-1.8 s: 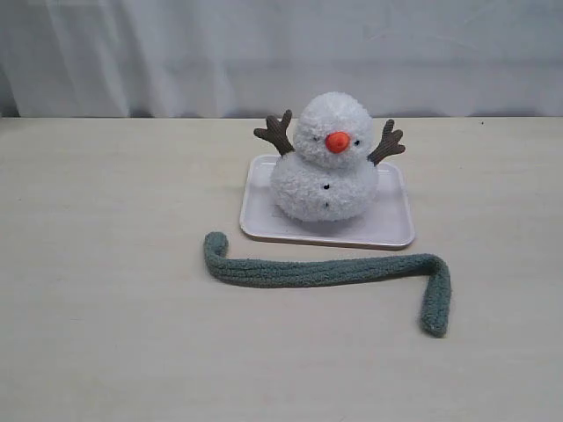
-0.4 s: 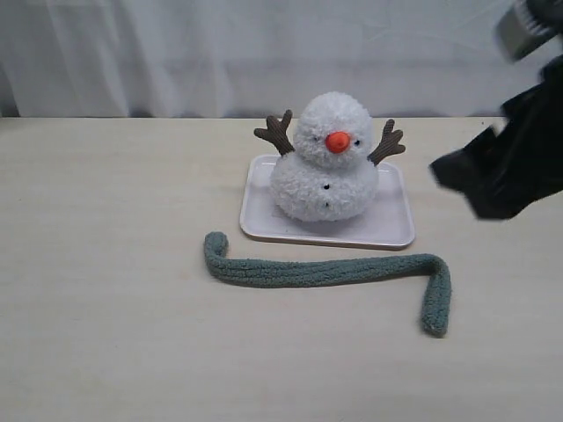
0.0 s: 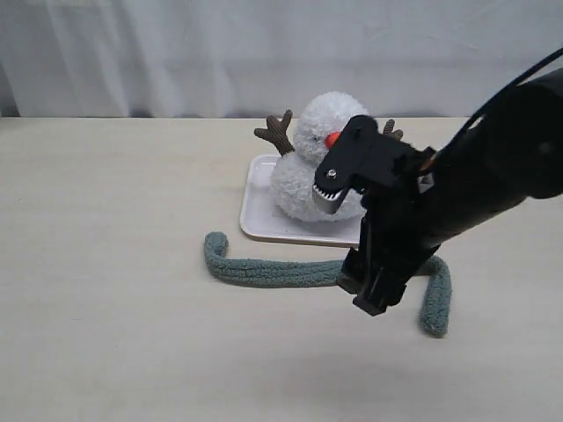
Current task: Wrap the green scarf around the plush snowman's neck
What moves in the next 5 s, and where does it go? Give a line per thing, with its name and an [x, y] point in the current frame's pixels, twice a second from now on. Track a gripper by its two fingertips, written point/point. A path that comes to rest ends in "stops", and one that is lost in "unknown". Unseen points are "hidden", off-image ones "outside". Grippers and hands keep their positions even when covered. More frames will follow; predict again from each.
green scarf: [337, 273] [337, 273] [337, 273] [338, 270] [339, 255] [335, 195] [331, 135] [331, 142] stops
robot's right gripper: [344, 286]/[372, 224] [327, 303]/[340, 245] [323, 301]/[332, 248] [318, 287]/[318, 277] [317, 222]/[317, 218] [364, 50]/[366, 46] [321, 47]/[323, 43] [335, 77]/[336, 74] [327, 103]/[344, 65] [359, 79]/[392, 56] [373, 76]/[399, 75]

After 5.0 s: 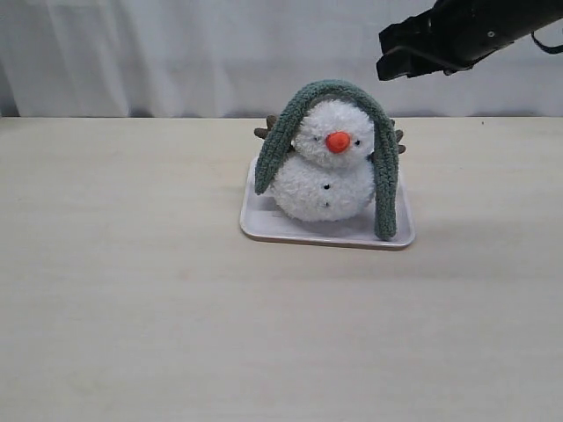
green scarf: [331, 146] [331, 146] [329, 145] [330, 149] [331, 153] [338, 164] [334, 161] [334, 157] [333, 151] [334, 158] [333, 162]
white plush snowman: [327, 162] [327, 162] [325, 159] [327, 160] [327, 161] [333, 174] stops
robot's right gripper: [373, 76]/[399, 75] [334, 86]/[357, 78] [324, 95]/[345, 84] [325, 84]/[345, 75] [322, 99]/[342, 90] [336, 110]/[362, 102] [371, 153]/[397, 148] [382, 173]/[385, 172] [376, 130]/[379, 129] [376, 167]/[379, 166] [363, 174]/[392, 173]

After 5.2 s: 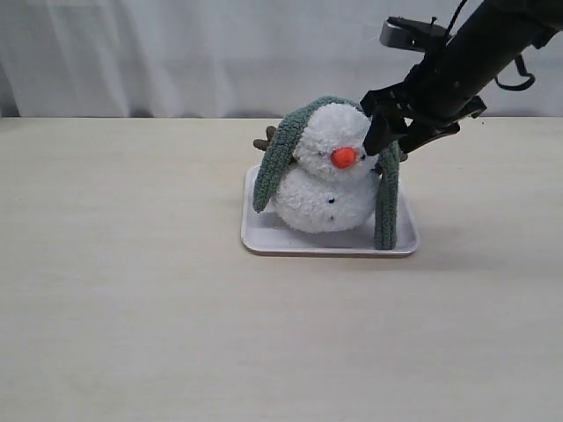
robot's left gripper: outside outside outside outside outside outside [49, 92]/[49, 92] [165, 127]/[165, 127] [273, 94]/[299, 117] [287, 113]/[314, 136] [296, 122]/[303, 128]
robot's right gripper: [364, 153]/[398, 152] [413, 103]/[425, 103] outside outside outside outside outside outside stops

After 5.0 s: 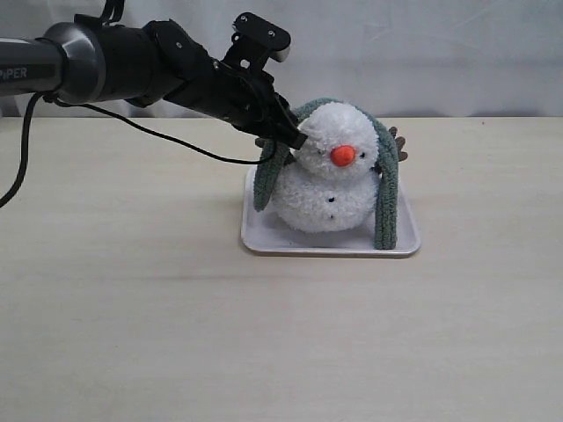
green scarf: [331, 162] [332, 162] [331, 164] [333, 172] [339, 176] [337, 173] [334, 173] [334, 173] [334, 173] [335, 175] [341, 184]
white plush snowman: [331, 170] [332, 170] [331, 170] [333, 171] [334, 171] [334, 171] [334, 171] [334, 171] [334, 171] [336, 173] [343, 183]
robot's left gripper: [296, 122]/[303, 128] [306, 117]/[306, 118] [303, 135]/[303, 135] [296, 158]/[296, 158] [309, 172]/[309, 172] [307, 154]/[308, 155] [296, 102]/[328, 121] [302, 62]/[329, 74] [338, 96]/[338, 96] [341, 84]/[341, 84] [332, 158]/[332, 158]

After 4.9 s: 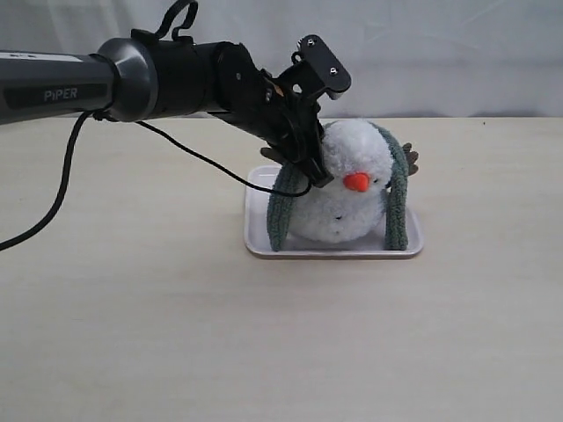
green scarf: [338, 183] [353, 191] [354, 189] [353, 189] [353, 191] [362, 192] [367, 193] [363, 197] stops
white plush snowman: [341, 182] [352, 188] [352, 184] stops
white rectangular tray: [333, 213] [342, 223] stops
robot's left gripper: [334, 150]/[334, 150] [330, 167]/[330, 167] [333, 145]/[333, 145] [290, 202]/[309, 220] [304, 218]/[333, 240] [344, 226]/[346, 226] [357, 227]/[365, 229] [337, 243]/[372, 256] [362, 258]/[398, 271] [400, 296]/[435, 316] [415, 190]/[434, 206]

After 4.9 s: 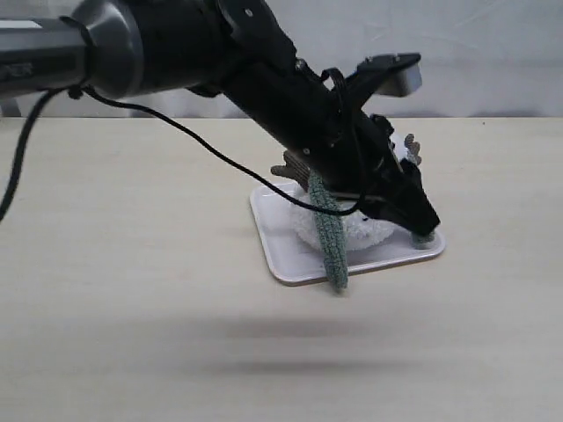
robot's left gripper: [415, 216]/[440, 237] [398, 163]/[405, 169] [264, 130]/[272, 138] [60, 132]/[67, 143] outside outside outside outside outside outside outside

